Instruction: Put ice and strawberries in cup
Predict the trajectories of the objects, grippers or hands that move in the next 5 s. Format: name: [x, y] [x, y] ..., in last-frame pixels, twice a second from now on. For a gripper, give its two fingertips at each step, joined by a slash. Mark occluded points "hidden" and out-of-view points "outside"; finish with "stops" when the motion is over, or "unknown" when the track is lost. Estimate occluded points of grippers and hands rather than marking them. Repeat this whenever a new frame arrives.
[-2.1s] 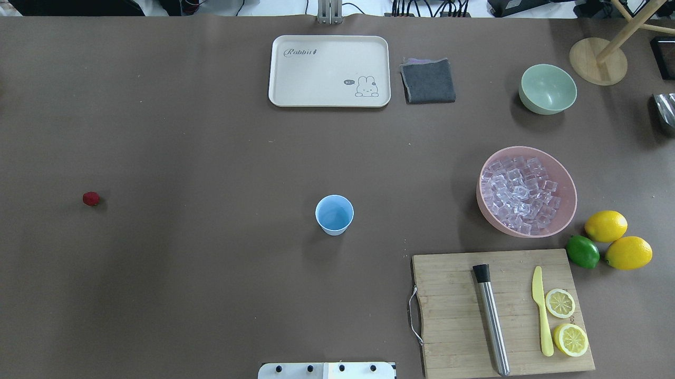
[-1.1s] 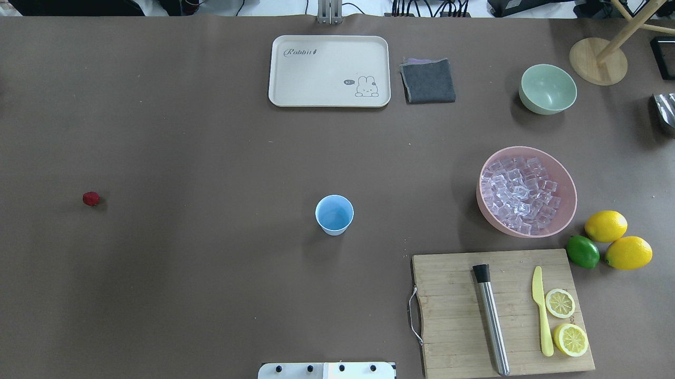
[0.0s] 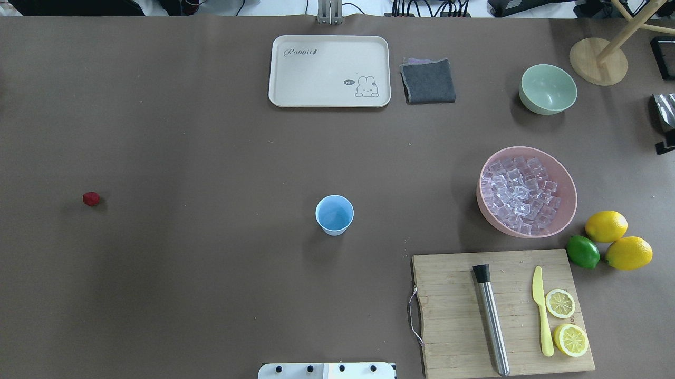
clear ice cube: [520, 193] [520, 193] [520, 193] [520, 193] [520, 193] [514, 190] [493, 177] hidden hidden hidden hidden
robot's right gripper: [661, 151]/outside [555, 147]/[596, 155] [516, 166]/[555, 175] [506, 180]/[540, 187] [508, 189]/[529, 194] [508, 189]/[520, 192] [474, 172]/[486, 174] [395, 178]/[407, 180] [333, 197]/[345, 199] [326, 201]/[339, 202] [320, 195]/[358, 200]

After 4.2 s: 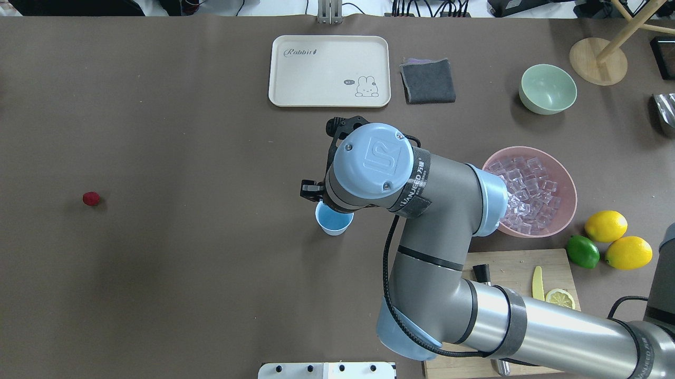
robot's right gripper: [327, 200]/[340, 201] [325, 199]/[345, 201] [338, 188]/[381, 193] [421, 162]/[463, 160] [468, 160]/[508, 158] [483, 173]/[520, 170] [488, 179]/[520, 176] [489, 189]/[520, 187] [487, 197]/[514, 194] [492, 197]/[507, 196] [490, 190]/[504, 189]

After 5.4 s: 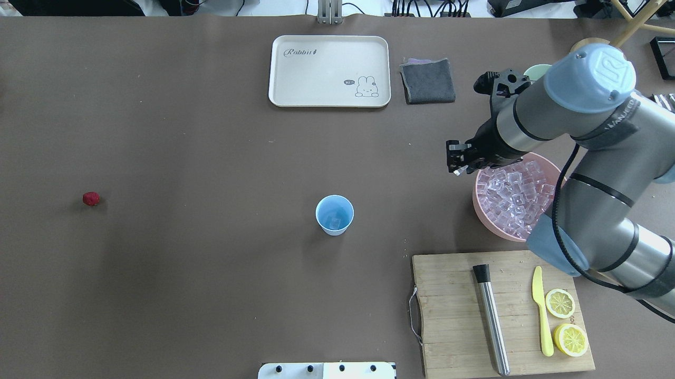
clear ice cube: [460, 171] [389, 172] [361, 190] [339, 209] [331, 216] stops
robot's right gripper: [450, 168]/[465, 169] [377, 168]/[392, 172] [333, 192]/[348, 196] [323, 196]/[356, 204] [366, 189]/[411, 196] [439, 180]/[482, 180] [491, 169]/[530, 166] [509, 175]/[540, 166] [510, 176]/[533, 169] [506, 178]/[527, 173] [505, 182]/[524, 178]

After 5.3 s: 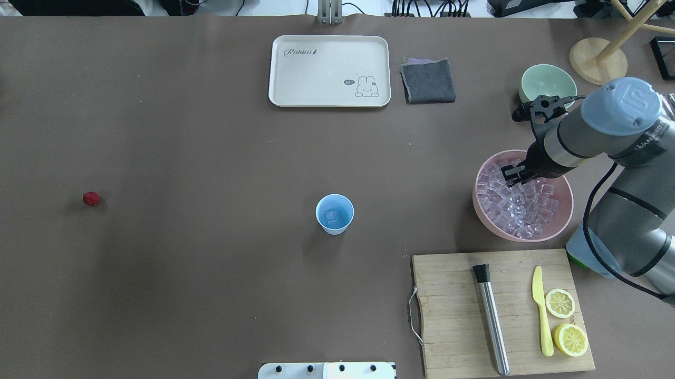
clear ice cube: [513, 183] [497, 177] [421, 169] [350, 195] [332, 210] [336, 218] stops
robot's left gripper: outside outside outside outside outside outside outside/[1, 144] [4, 127]/[31, 140] [31, 139]/[63, 148] [39, 149]/[72, 159] [54, 173]/[85, 187]
robot's right gripper: [505, 183]/[520, 179] [493, 170]/[504, 168] [412, 166]/[424, 167] [341, 196]/[354, 198] [317, 203]/[338, 205] [324, 202]/[368, 207] [403, 185]/[447, 182] [531, 155]/[573, 146] outside outside outside

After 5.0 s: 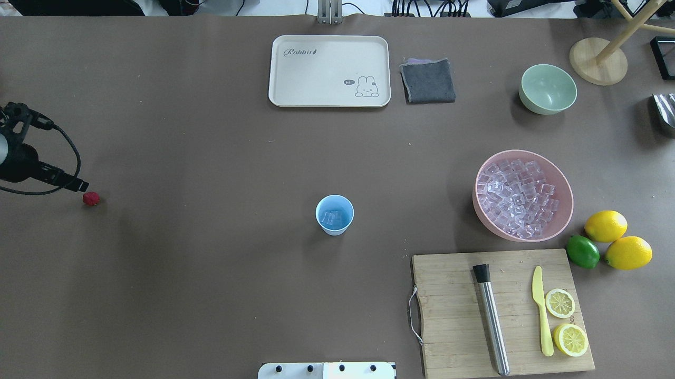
red strawberry: [92, 198] [92, 198] [92, 198] [92, 198] [96, 197] [136, 194] [231, 198] [321, 214] [326, 218] [332, 222] [333, 223]
robot's left gripper: [55, 175]/[86, 188] [65, 187]/[96, 202] [72, 189]/[101, 202] [78, 193]/[104, 206] [89, 197]/[102, 203] [130, 189]/[140, 193] [263, 208]/[274, 210] [316, 214]/[328, 214] [323, 211]/[337, 211] [312, 213]/[347, 212] [276, 205]/[310, 204]

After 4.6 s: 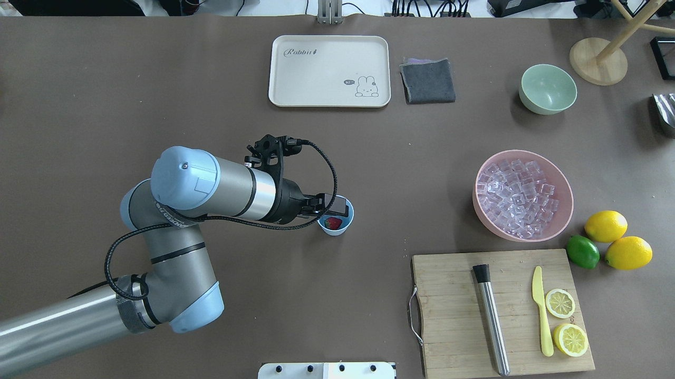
robot's left gripper: [309, 213]/[345, 212] [257, 198]/[290, 197] [113, 162]/[142, 168] outside/[6, 150] outside outside outside outside outside outside outside

